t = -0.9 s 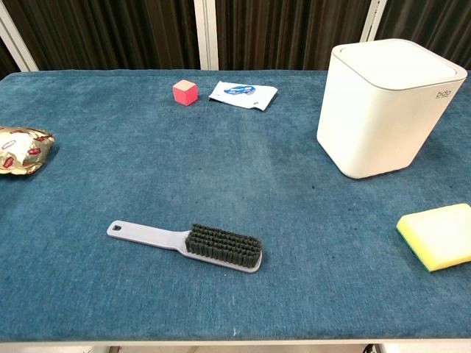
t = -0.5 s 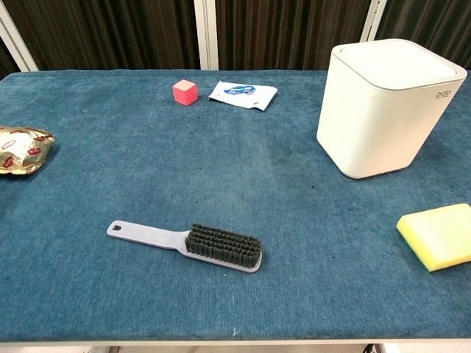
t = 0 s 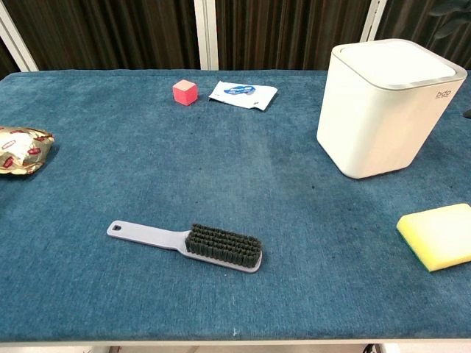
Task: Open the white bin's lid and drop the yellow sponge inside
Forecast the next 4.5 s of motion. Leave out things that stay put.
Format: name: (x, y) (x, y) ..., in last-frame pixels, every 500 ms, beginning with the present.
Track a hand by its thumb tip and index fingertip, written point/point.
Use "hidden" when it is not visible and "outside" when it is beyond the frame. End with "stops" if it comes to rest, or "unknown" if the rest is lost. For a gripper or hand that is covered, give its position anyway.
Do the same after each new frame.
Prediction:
white bin lid: (397, 62) (401, 54) (376, 21) (380, 25) stops
yellow sponge: (445, 236) (445, 236) (445, 236) (445, 236) (445, 236) (458, 149) (453, 55) (408, 25) hidden hidden
black-gloved hand: (464, 114)/(436, 35) (461, 122)/(428, 31) outside (470, 213)/(461, 171) (470, 246)/(414, 203) outside outside (421, 58)/(427, 1) (439, 73)/(470, 7) outside

